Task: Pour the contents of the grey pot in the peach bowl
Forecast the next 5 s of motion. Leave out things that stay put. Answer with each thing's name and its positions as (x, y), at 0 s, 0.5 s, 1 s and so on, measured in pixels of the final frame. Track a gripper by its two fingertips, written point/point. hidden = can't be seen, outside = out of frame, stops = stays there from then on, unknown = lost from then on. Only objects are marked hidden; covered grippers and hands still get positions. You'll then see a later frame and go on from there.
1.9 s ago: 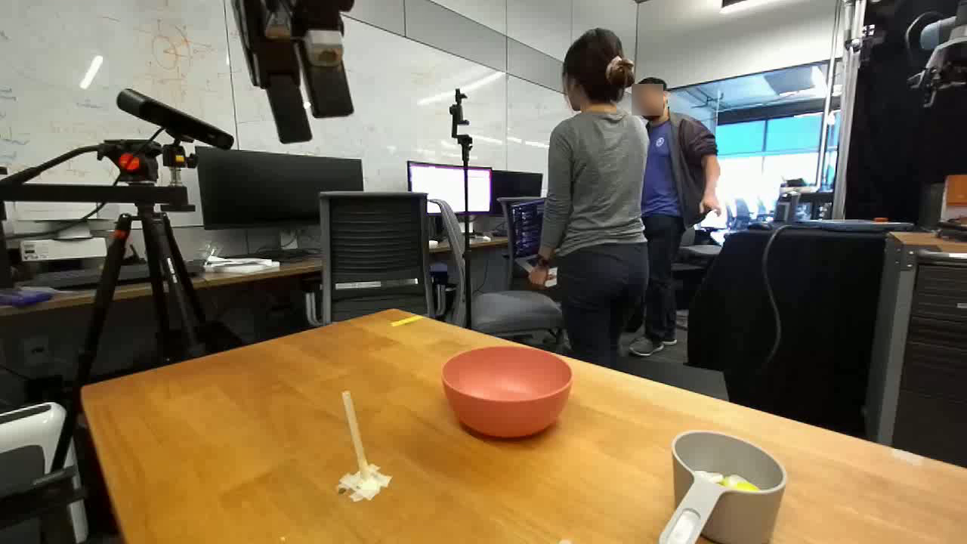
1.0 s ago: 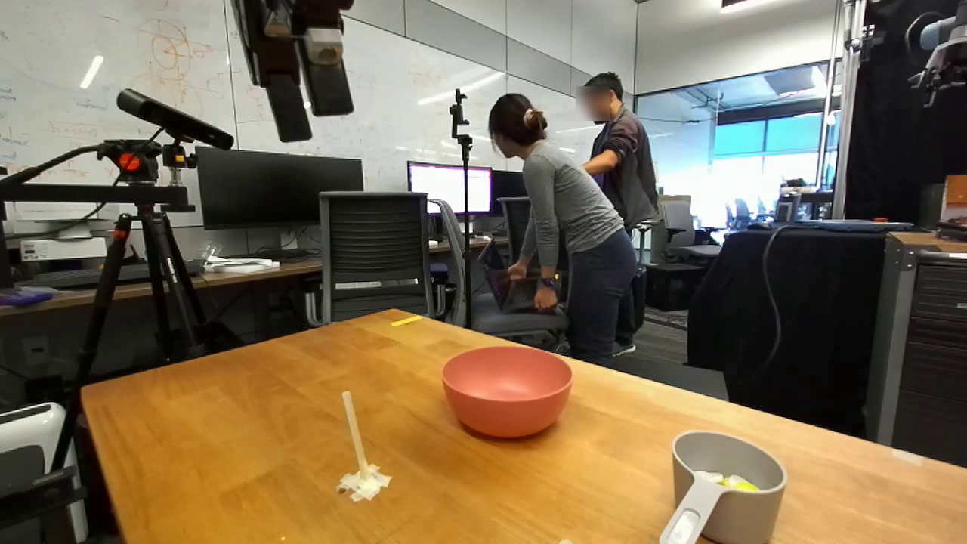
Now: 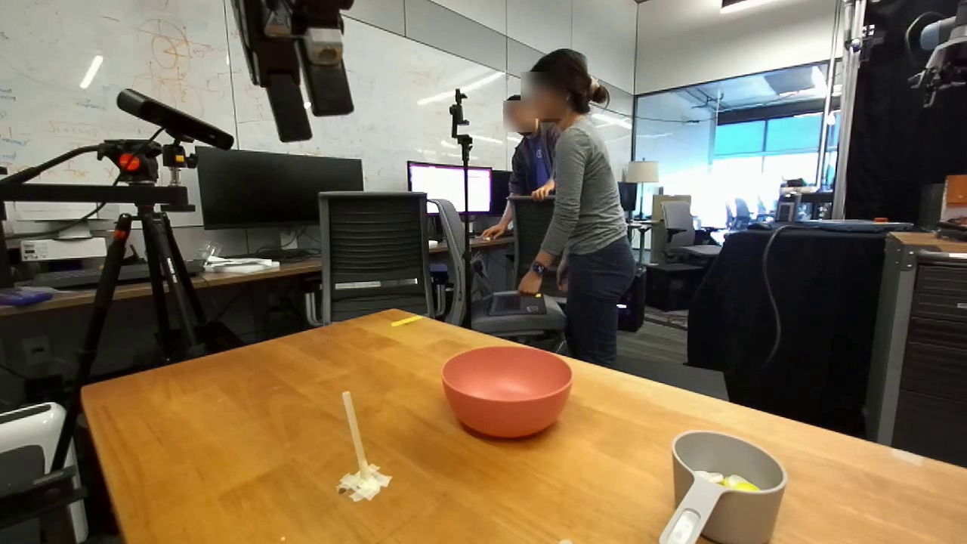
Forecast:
gripper: (333, 116)/(297, 141) (343, 110)/(306, 136) (420, 36)/(370, 82) outside outside outside outside (773, 2)/(653, 53) (770, 116)/(646, 138) (807, 191)/(670, 197) (824, 287)/(682, 276)

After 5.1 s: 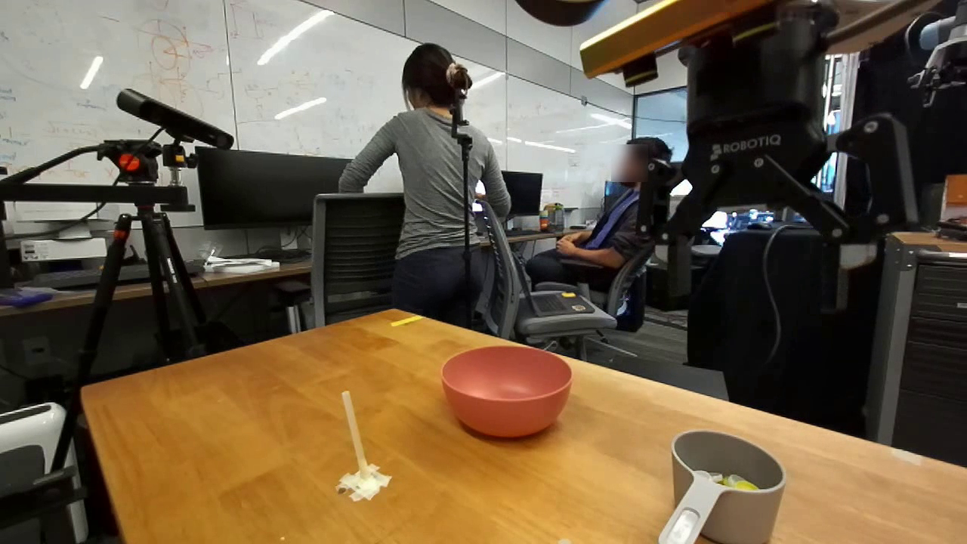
gripper: (826, 314)/(682, 298) (841, 409)/(688, 379) (831, 513)/(667, 464) outside/(663, 491) (773, 516)/(635, 472) (773, 533)/(637, 486) (781, 542)/(646, 496) outside/(666, 537) outside outside/(667, 523) outside/(698, 540)

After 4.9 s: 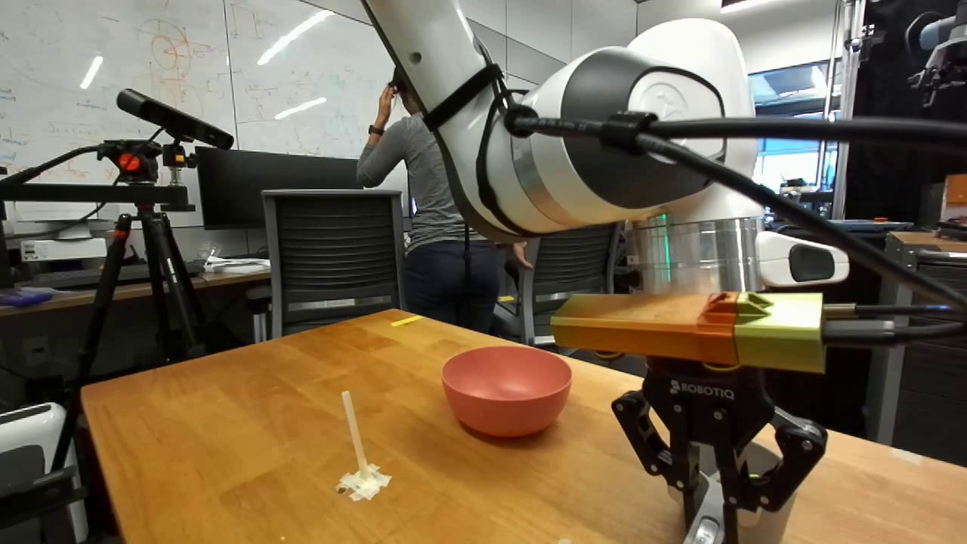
grey pot with handle: (736, 497) (737, 496) (745, 481) (716, 452) (683, 435) (645, 435) (605, 442) (597, 433) (602, 416) (589, 398) (571, 387)
gripper: outside/(698, 540) outside/(700, 539) (751, 534)/(717, 523) (711, 498)/(679, 492) (666, 470)/(639, 466) (637, 470)/(613, 468) (591, 470)/(570, 471) (584, 457)/(563, 459) (588, 442)/(569, 445) (559, 420)/(543, 424) (536, 406)/(524, 414)

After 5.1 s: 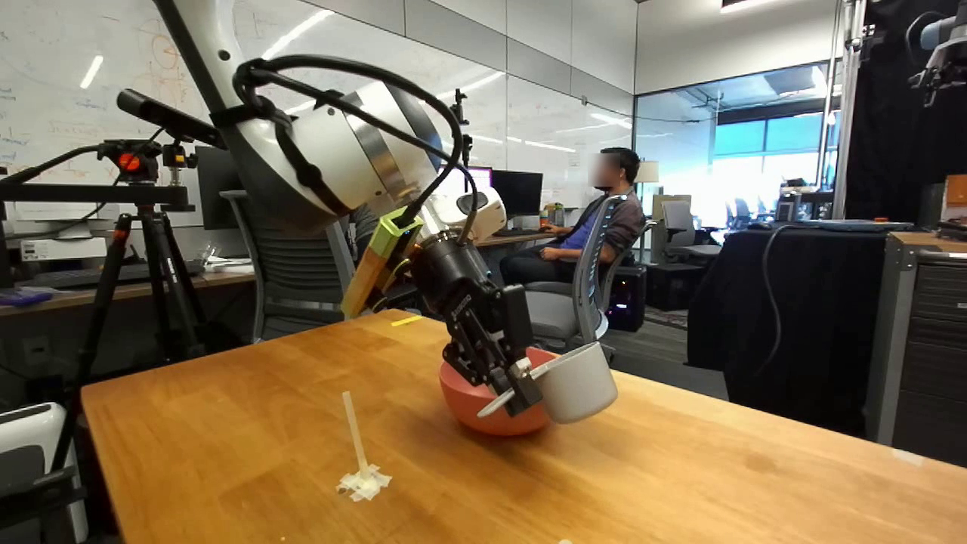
grey pot with handle: (567, 384) (557, 364) (556, 343) (552, 346) (546, 341) (555, 327) (567, 313) (565, 310) (560, 299) stops
gripper: (532, 404)/(520, 412) (516, 386)/(507, 396) (515, 362)/(508, 374) (511, 366)/(505, 379) (504, 366)/(499, 380) (517, 334)/(514, 348) (531, 334)/(529, 350) (534, 332)/(533, 349) (530, 320)/(530, 337) stops

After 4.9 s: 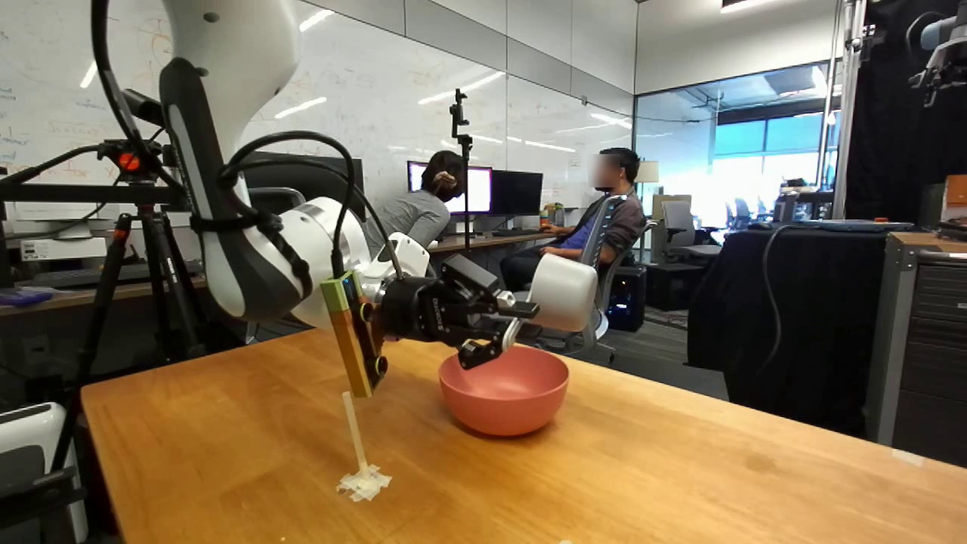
grey pot with handle: (559, 295) (556, 295) (553, 296) (551, 293) (549, 287) (547, 280) (545, 273) (544, 269) (543, 266) (544, 261) (555, 252)
small yellow and white pieces: hidden hidden hidden (506, 364) (499, 389) stops
gripper: (533, 314)/(536, 332) (534, 314)/(538, 333) (530, 314)/(535, 333) (528, 310)/(534, 329) (527, 303)/(533, 322) (526, 292)/(533, 310) (523, 284)/(531, 303) (522, 278)/(531, 296) (521, 269)/(530, 288) (520, 272)/(529, 290) (526, 263)/(535, 282)

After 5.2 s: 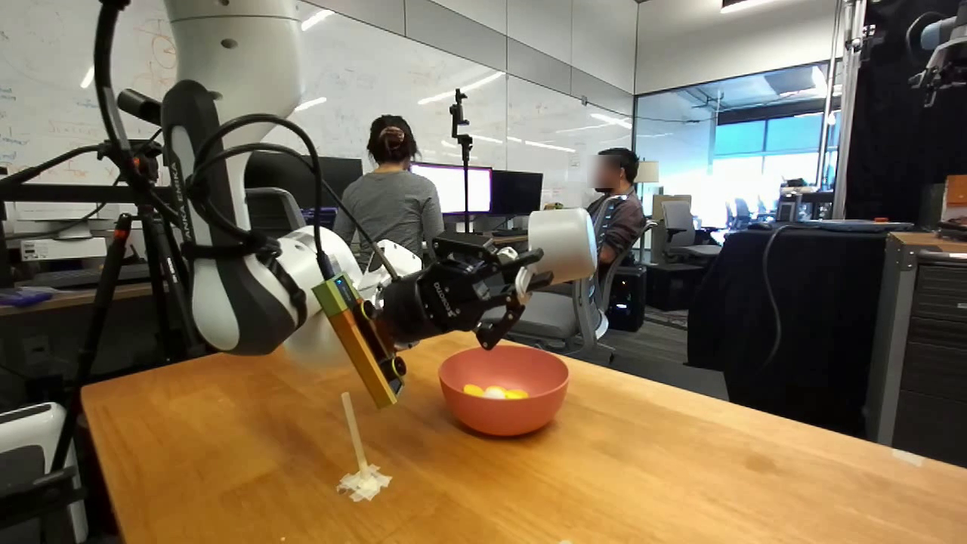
grey pot with handle: (559, 248) (589, 258) (619, 268) (634, 281) (618, 297) (602, 313) (620, 309) (644, 298) (644, 312) (643, 328) (642, 337)
gripper: (537, 258)/(546, 277) (583, 257)/(586, 278) (612, 273)/(605, 293) (604, 304)/(590, 319) (581, 327)/(563, 337) (572, 324)/(553, 329) (595, 317)/(574, 319) (610, 313)/(589, 312) (609, 327)/(588, 325) (608, 345)/(588, 341) (601, 364)/(583, 358)

